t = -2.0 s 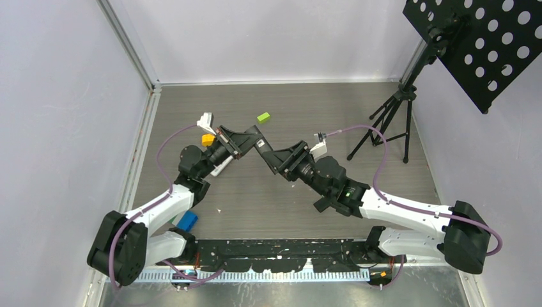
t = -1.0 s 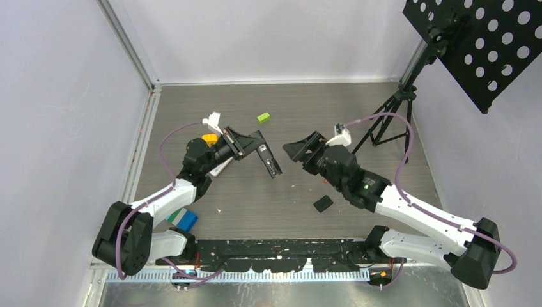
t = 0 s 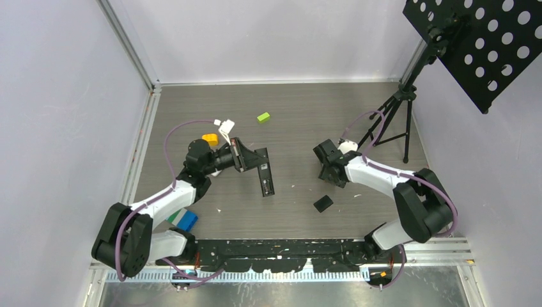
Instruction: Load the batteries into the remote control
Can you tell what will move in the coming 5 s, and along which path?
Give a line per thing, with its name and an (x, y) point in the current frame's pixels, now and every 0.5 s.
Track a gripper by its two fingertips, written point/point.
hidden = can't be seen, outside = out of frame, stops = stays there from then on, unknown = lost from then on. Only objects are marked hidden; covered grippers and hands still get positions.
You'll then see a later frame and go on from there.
black remote control: (265, 172) (265, 173) (266, 175) (264, 174) (257, 172) (255, 169) stops
orange battery: (326, 180) (326, 180) (319, 182) (310, 185) (305, 181) hidden (290, 127) (289, 119) (287, 108) (286, 112) (282, 121)
robot's left gripper: (267, 158)/(267, 158) (268, 160)/(269, 160) (268, 161)/(269, 161) (267, 161)/(268, 161) (258, 158)/(259, 158) (254, 156)/(256, 156) (254, 154)/(255, 154) stops
robot's right gripper: (327, 178)/(338, 182) (328, 175)/(332, 177) (322, 182)/(322, 183) (313, 180)/(320, 190) (305, 171)/(320, 169) (305, 180)/(315, 170) (301, 160)/(311, 151) (294, 107)/(302, 109) (283, 103)/(285, 104) (284, 108)/(288, 110) (276, 118)/(284, 118)

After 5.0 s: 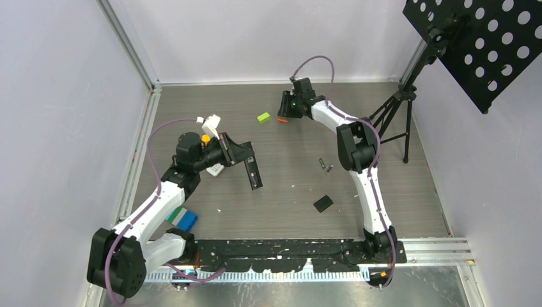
black remote control: (252, 166) (251, 166) (250, 166) (251, 166) (256, 163) (269, 165) (273, 164) (274, 162) (272, 160) (269, 154) (264, 144)
orange battery: (283, 120) (276, 129) (272, 135) hidden hidden (286, 166) (284, 174) (282, 177) (280, 175) (276, 165) (272, 151)
robot's left gripper: (251, 152)/(253, 152) (250, 152)/(252, 151) (250, 152)/(251, 152) (249, 153)/(251, 152) (251, 149)/(253, 148) (270, 154)/(271, 153) (273, 150)/(273, 149) (272, 149)/(273, 148) (271, 150)/(272, 148) (261, 136)/(261, 134) (256, 124)/(256, 122)
robot's right gripper: (278, 116)/(286, 117) (273, 136)/(282, 130) (277, 140)/(284, 134) (271, 137)/(272, 137) (288, 145)/(288, 145) (288, 153)/(289, 153) (284, 174)/(284, 174) (280, 175)/(282, 174) (275, 172)/(287, 169) (279, 153)/(295, 155) (278, 141)/(287, 146)

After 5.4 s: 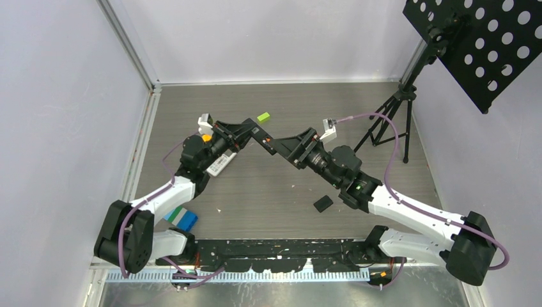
black remote control: (261, 137) (261, 137) (260, 136) (260, 137) (259, 145) (251, 158) (248, 164) (247, 172) stops
orange battery: (268, 142) (269, 142) (267, 141) (267, 142) (266, 154) (257, 170) (254, 177) (254, 183) (254, 184) stops
black battery cover: (323, 204) (323, 204) (323, 204) (323, 204) (323, 204) (323, 204) (323, 204) (323, 204) (316, 203) (307, 203) (304, 202)
robot's left gripper: (256, 126)/(255, 123) (255, 125)/(254, 123) (255, 125)/(254, 123) (254, 125)/(253, 123) (254, 129)/(254, 127) (246, 144)/(248, 143) (244, 150)/(246, 149) (243, 158)/(245, 157) (241, 159)/(242, 158) (241, 161)/(243, 160) (239, 164)/(241, 163)
robot's right gripper: (270, 141)/(277, 148) (271, 142)/(275, 146) (271, 142)/(273, 145) (269, 143)/(270, 144) (267, 147)/(276, 154) (307, 155)/(322, 161) (324, 197)/(344, 204) (318, 201)/(334, 211) (320, 204)/(328, 210) (299, 203)/(309, 202) (298, 205)/(317, 202)

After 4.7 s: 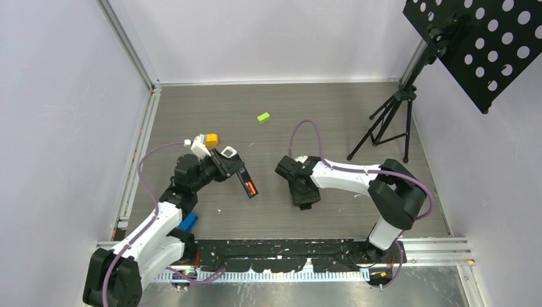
black remote control: (244, 176) (246, 176) (255, 176) (266, 175) (275, 173) (275, 174) (275, 175) (277, 176) (276, 176) (276, 175) (278, 171)
black battery cover: (305, 204) (304, 202) (303, 199) (294, 190) (282, 184) (280, 185) (279, 186) (279, 187) (278, 187) (278, 186) (282, 181)
robot's left gripper: (240, 163)/(242, 162) (240, 163)/(242, 162) (253, 162)/(254, 161) (271, 163)/(272, 163) (273, 159)/(275, 159) (274, 161)/(275, 160) (275, 162)/(276, 161) (276, 164)/(277, 162) (277, 164)/(278, 162) (277, 162)/(278, 161) (277, 158)/(278, 157)
robot's right gripper: (300, 204)/(312, 202) (301, 207)/(316, 205) (302, 206)/(312, 205) (289, 191)/(300, 189) (280, 193)/(290, 190) (278, 194)/(287, 191) (277, 196)/(287, 193) (276, 197)/(287, 193) (274, 197)/(290, 192) (268, 192)/(287, 187) (274, 182)/(292, 182)

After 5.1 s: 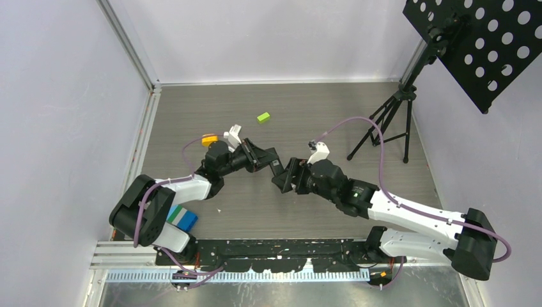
black remote control: (279, 170) (280, 161) (280, 158) (277, 152) (274, 147) (269, 153) (267, 161) (265, 167) (263, 164) (288, 145) (325, 135)
black battery cover: (283, 181) (286, 171) (286, 168) (283, 162) (281, 157) (275, 163) (270, 173) (266, 180) (264, 178) (274, 161) hidden
robot's left gripper: (277, 157)/(278, 156) (277, 149)/(278, 147) (278, 146)/(278, 144) (275, 140)/(275, 138) (272, 135)/(271, 133) (265, 135)/(264, 133) (267, 150)/(267, 148) (268, 154)/(268, 153) (263, 154)/(266, 153) (239, 156)/(256, 151) (223, 158)/(244, 152)
robot's right gripper: (274, 179)/(291, 179) (275, 163)/(286, 169) (279, 161)/(282, 164) (276, 154)/(278, 156) (274, 148)/(276, 150) (269, 146)/(271, 148) (265, 150)/(275, 153) (264, 176)/(269, 174) (261, 175)/(262, 175) (288, 138)/(291, 138) (332, 138)/(334, 137)

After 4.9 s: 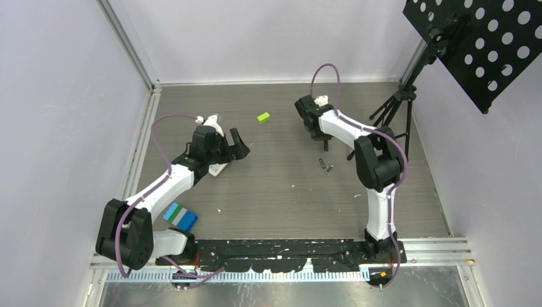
white remote control: (222, 162) (222, 162) (222, 162) (221, 161) (221, 160) (223, 161) (234, 164) (255, 152) (265, 140) (265, 139) (260, 152)
robot's left gripper: (228, 154)/(248, 149) (216, 159)/(238, 155) (208, 160)/(232, 157) (212, 163)/(235, 161) (210, 164)/(231, 162) (210, 164)/(233, 163) (221, 164)/(233, 164) (252, 159)/(261, 155) (266, 147)/(269, 141) (268, 146)/(269, 139) (257, 151)/(265, 144)
robot's right gripper: (326, 138)/(328, 138) (330, 137)/(333, 137) (318, 143)/(328, 141) (297, 152)/(311, 153) (290, 159)/(303, 161) (288, 160)/(300, 163) (287, 162)/(299, 165) (261, 177)/(273, 179) (257, 154)/(265, 158) (257, 151)/(261, 154) (256, 171)/(264, 166)

